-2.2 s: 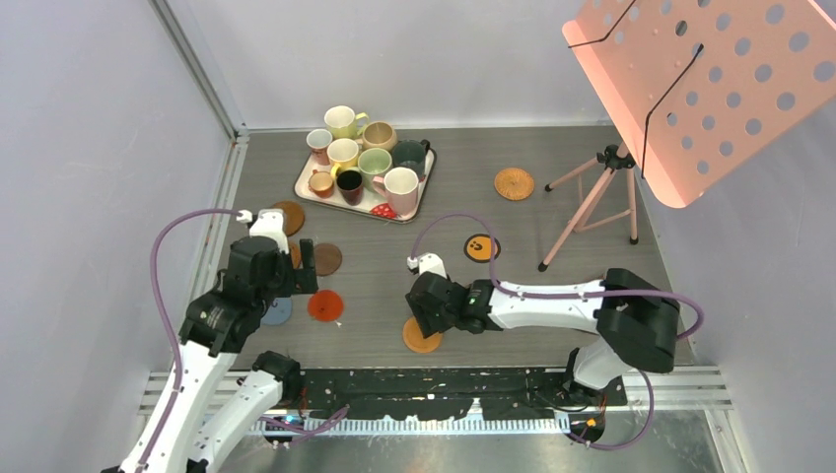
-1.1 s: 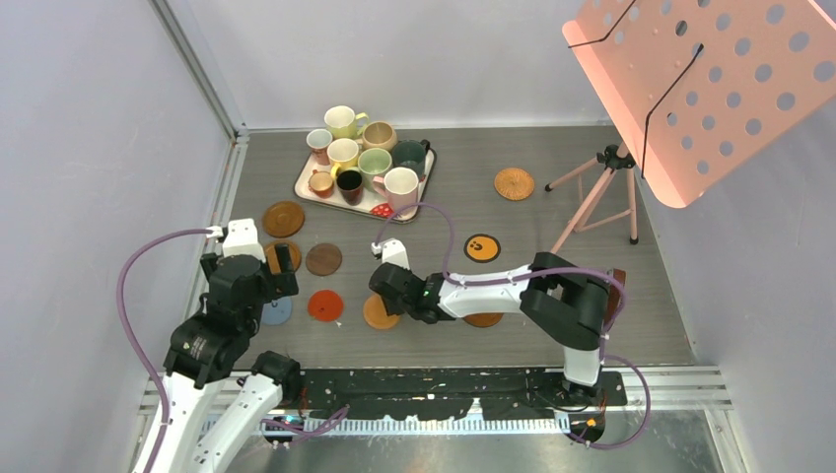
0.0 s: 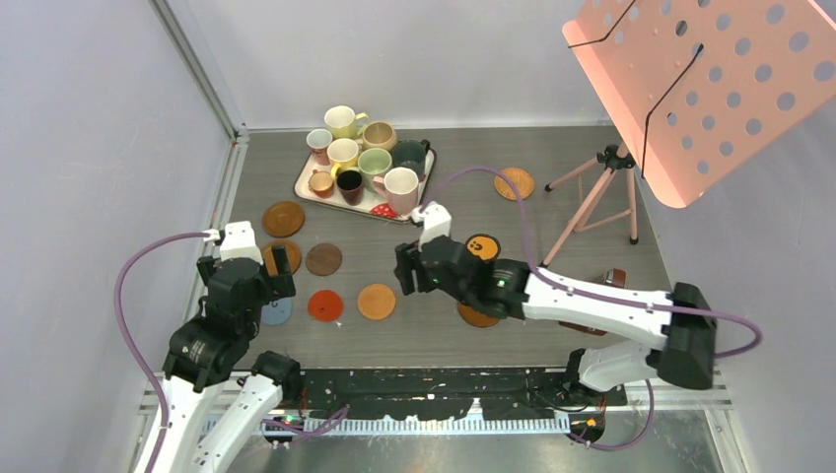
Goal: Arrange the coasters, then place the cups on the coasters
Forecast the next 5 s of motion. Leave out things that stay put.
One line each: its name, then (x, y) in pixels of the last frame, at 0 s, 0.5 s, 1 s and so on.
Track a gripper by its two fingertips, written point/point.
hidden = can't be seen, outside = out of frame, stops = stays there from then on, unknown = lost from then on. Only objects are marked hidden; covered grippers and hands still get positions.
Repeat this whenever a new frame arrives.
large brown wooden coaster: (481, 304) (481, 304) (477, 304) (446, 300) (435, 301) (429, 303) (422, 306) stops
robot's right gripper: (399, 269)/(425, 258) (457, 296)/(480, 288) (452, 308)/(473, 302) (426, 302)/(441, 296) (403, 308)/(416, 303) (406, 304)/(421, 296) (435, 253)/(469, 245) (455, 250)/(490, 244) (459, 250)/(493, 247) (439, 256)/(467, 251) (424, 271)/(455, 261)

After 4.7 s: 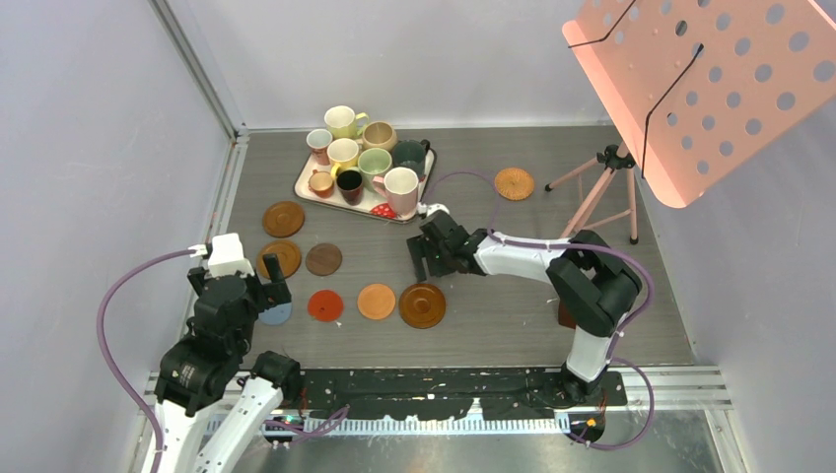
black-rimmed smiley coaster: hidden hidden hidden (480, 247) (450, 250) (407, 252) (390, 252) (389, 251) (386, 252) (378, 257) (377, 257)
robot's right gripper: (419, 272)/(446, 264) (447, 250)/(481, 243) (467, 242)/(501, 239) (467, 247)/(501, 246) (445, 250)/(478, 248) (389, 264)/(421, 258) (376, 263)/(409, 258) (387, 254)/(419, 245) (374, 255)/(404, 245) (366, 266)/(395, 253) (422, 221)/(452, 213)

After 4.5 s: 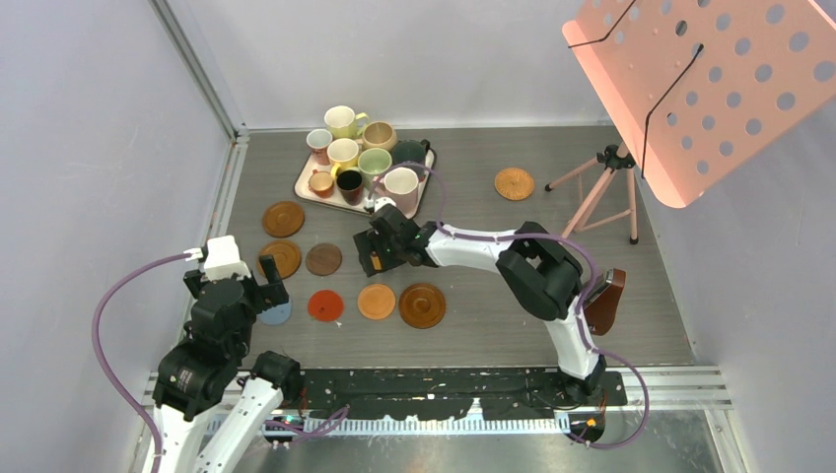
woven tan coaster: (513, 183) (513, 183) (513, 183) (513, 183) (513, 183) (513, 183) (478, 216) (456, 234) (439, 248) (426, 257) (426, 257)
robot's left gripper: (228, 280)/(275, 269) (228, 280)/(275, 269) (228, 279)/(276, 269) (229, 279)/(276, 269) (229, 279)/(276, 269) (228, 280)/(275, 269) (228, 280)/(275, 269) (228, 280)/(275, 269) (228, 280)/(275, 269) (228, 280)/(275, 269) (244, 274)/(291, 267)
robot's right gripper: (367, 266)/(397, 253) (435, 212)/(463, 206) (496, 177)/(510, 175) (508, 167)/(520, 164) (507, 178)/(518, 174) (501, 189)/(509, 187) (469, 222)/(478, 219) (435, 252)/(444, 249) (414, 264)/(423, 261) (412, 257)/(422, 253) (413, 234)/(444, 220)

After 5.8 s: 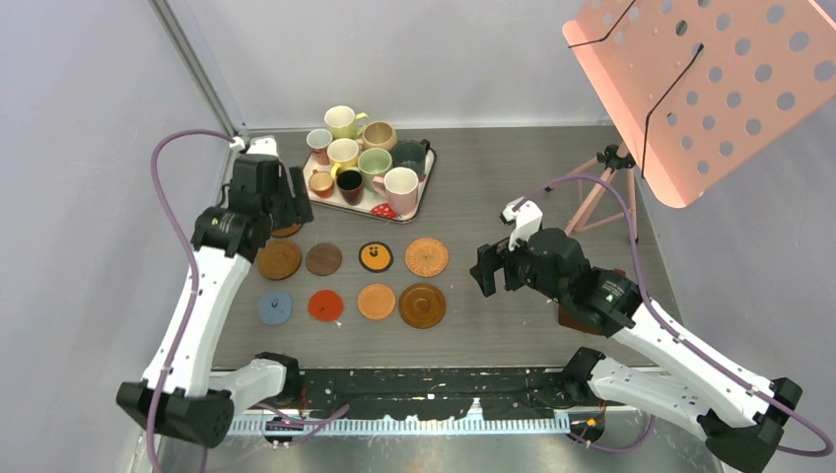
small salmon mug with white inside: (320, 145) (320, 145) (320, 145) (320, 145) (320, 145) (320, 145) (319, 143) (299, 144) (276, 198) (267, 265) (269, 293)
robot's left gripper: (268, 214)/(304, 207) (268, 158)/(297, 150) (296, 109)/(314, 101) (307, 132)/(318, 126) (296, 136)/(305, 130) (307, 145)/(315, 139) (306, 144)/(307, 144) (278, 130)/(279, 129) (260, 202)/(261, 202) (247, 277)/(248, 276) (251, 309)/(252, 308)
robot's right gripper: (473, 269)/(507, 251) (484, 276)/(520, 261) (473, 279)/(508, 265) (463, 281)/(496, 268) (464, 279)/(497, 266) (465, 278)/(499, 265) (467, 276)/(501, 264) (473, 278)/(506, 267) (475, 288)/(506, 275) (474, 292)/(504, 277) (471, 296)/(500, 278)

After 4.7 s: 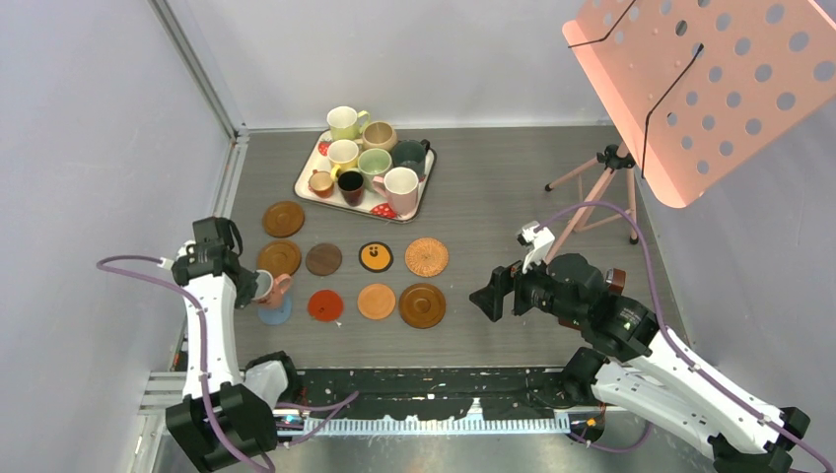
robot's left gripper: (247, 300)/(248, 299) (252, 309)/(253, 308) (250, 309)/(251, 308) (250, 310)/(251, 307) (251, 308)/(258, 294) (258, 273)/(267, 256) (303, 206)/(318, 197) (371, 162)/(385, 157) (378, 177)/(389, 172) (382, 186)/(392, 182) (386, 188)/(387, 188)
robot's right gripper: (471, 296)/(500, 279) (472, 295)/(500, 277) (472, 295)/(501, 277) (473, 295)/(501, 276) (474, 294)/(502, 276) (476, 297)/(505, 280) (479, 290)/(510, 275) (484, 293)/(516, 279) (486, 293)/(518, 279) stops

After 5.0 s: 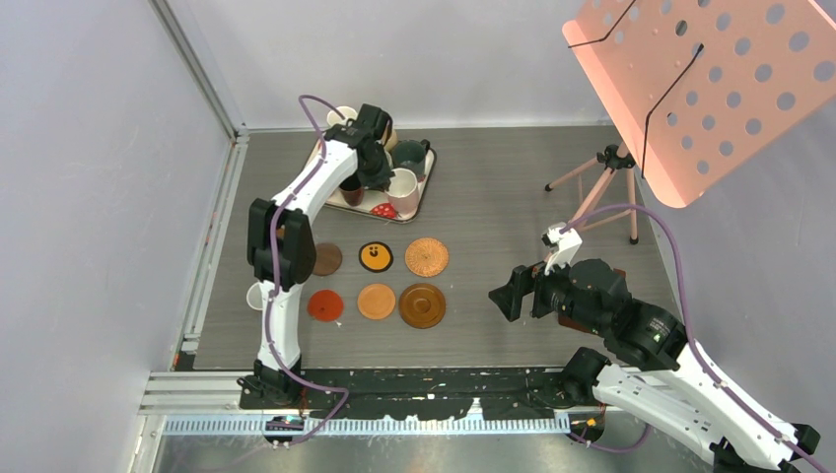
large pale pink mug: (401, 191) (396, 191) (389, 197) (391, 209) (362, 212) (309, 207) (283, 205) (280, 205) (277, 205) stops
robot's left gripper: (386, 189)/(387, 188) (379, 188)/(380, 188) (356, 192)/(357, 192) (369, 206)/(370, 205) (344, 203)/(345, 203) (272, 201)/(273, 200) (266, 209)/(267, 209) (258, 203)/(259, 202) (258, 204)/(259, 203) (252, 208)/(262, 201) (241, 196)/(257, 185)

